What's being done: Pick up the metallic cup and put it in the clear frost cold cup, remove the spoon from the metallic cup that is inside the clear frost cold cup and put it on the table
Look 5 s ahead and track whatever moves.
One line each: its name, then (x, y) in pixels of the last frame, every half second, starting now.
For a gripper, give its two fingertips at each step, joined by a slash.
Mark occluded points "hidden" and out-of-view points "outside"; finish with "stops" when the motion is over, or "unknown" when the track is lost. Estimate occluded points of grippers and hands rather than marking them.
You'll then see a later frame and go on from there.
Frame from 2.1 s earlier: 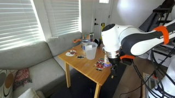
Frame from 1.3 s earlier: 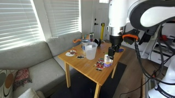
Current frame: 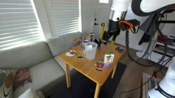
metallic cup with blue stripes: (86, 46) (86, 46) (86, 46) (86, 46) (86, 47) (86, 47) (88, 45) (89, 38) (90, 33) (90, 40) (91, 47)
long metal spoon: (85, 44) (85, 44) (85, 44) (85, 44) (85, 44) (85, 44) (86, 43) (87, 36) (88, 32) (89, 39) (90, 45)
gripper: (113, 40)/(105, 44) (105, 36)/(97, 38) (98, 36)/(91, 38) (94, 39)/(89, 40) (93, 41)/(89, 42) (92, 42)/(90, 42) (92, 40)/(91, 40) (93, 31)/(92, 31) (95, 27)/(94, 27) (94, 34)/(94, 34) (95, 41)/(95, 41)

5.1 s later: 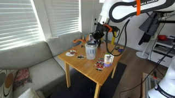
long metal spoon: (90, 47) (91, 48) (91, 48) (91, 48) (91, 48) (91, 48) (91, 48) (91, 48) (91, 47) (91, 46) (95, 38)
gripper: (95, 43)/(95, 43) (95, 45)/(95, 45) (96, 44)/(93, 45) (96, 42)/(90, 42) (95, 43)/(89, 42) (91, 44)/(89, 44) (91, 44)/(87, 43) (89, 44)/(87, 43) (88, 43)/(88, 43) (89, 39)/(89, 39) (93, 29)/(93, 29)

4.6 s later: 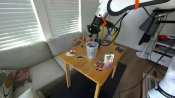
long metal spoon: (92, 45) (95, 36) (100, 32) (109, 39) (110, 49) (108, 52) (109, 54) (110, 55) stops
gripper: (90, 37)/(89, 37) (94, 27)/(94, 27) (99, 20)/(98, 20) (107, 31)/(107, 31) (107, 44)/(107, 44) (104, 46)/(104, 46) (105, 49)/(105, 49) (106, 51)/(106, 51) (108, 51)/(105, 50) (109, 46)/(103, 45) (113, 38)/(106, 37)

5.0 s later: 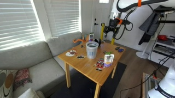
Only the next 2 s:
gripper: (113, 38)/(106, 37) (115, 30)/(108, 30) (114, 28)/(107, 30) stops

